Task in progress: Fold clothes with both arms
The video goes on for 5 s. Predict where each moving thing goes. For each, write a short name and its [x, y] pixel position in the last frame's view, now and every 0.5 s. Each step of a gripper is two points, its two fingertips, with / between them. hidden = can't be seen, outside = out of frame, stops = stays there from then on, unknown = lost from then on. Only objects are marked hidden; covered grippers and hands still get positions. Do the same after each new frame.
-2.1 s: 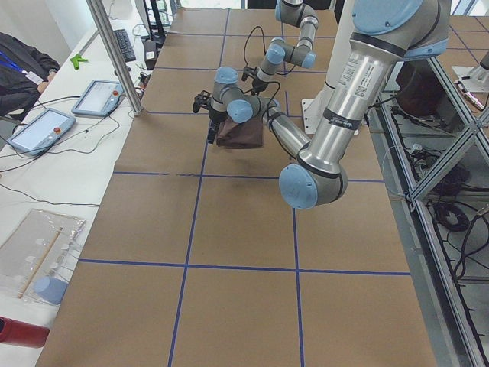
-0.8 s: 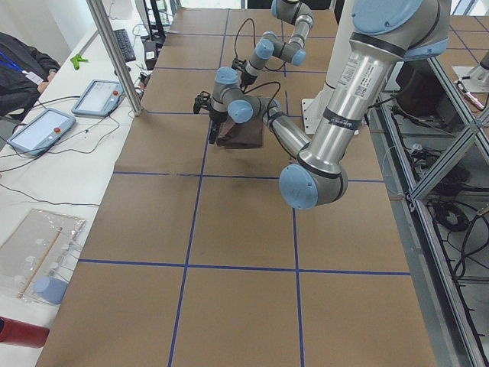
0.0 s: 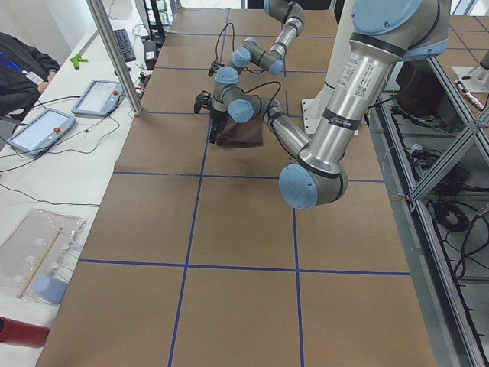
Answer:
robot's right gripper: [217, 96]/[217, 96] [213, 98]/[215, 91] [215, 99]/[219, 88] [232, 110]/[234, 99] [241, 111]/[242, 104] [247, 110]/[247, 105] stops

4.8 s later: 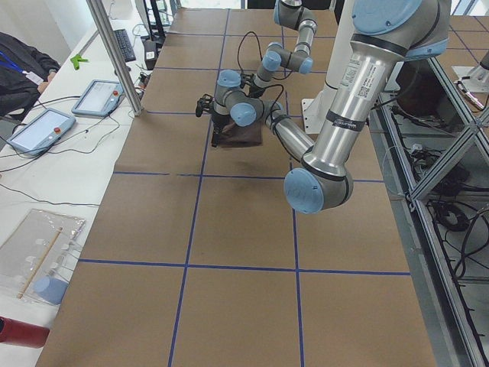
robot's right gripper: [247, 110]/[247, 107] [247, 111]/[247, 107] [247, 110]/[247, 109] [245, 108]/[245, 108] [235, 102]/[235, 102] [242, 109]/[243, 106] [247, 114]/[248, 108] [246, 114]/[246, 108] [245, 113]/[245, 108] [245, 111]/[245, 111] [239, 107]/[239, 107]

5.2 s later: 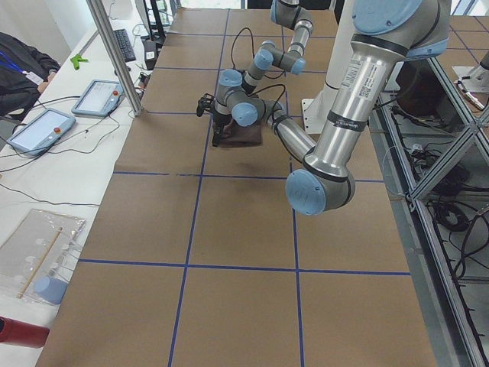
dark brown cloth: [239, 122] [236, 121] [233, 120] stops
robot's left gripper: [215, 146]/[219, 132] [215, 146]/[219, 132] [215, 146]/[219, 132] [215, 144]/[220, 130] [216, 136]/[222, 122] [200, 162]/[213, 148] [193, 239]/[203, 216] [223, 274]/[227, 246] [229, 271]/[233, 242] stops
robot's right gripper: [233, 104]/[233, 104] [214, 104]/[214, 104] [203, 101]/[203, 101] [196, 96]/[199, 89] [209, 63]/[210, 54] [227, 28]/[225, 20] [247, 6]/outside [259, 5]/outside stops

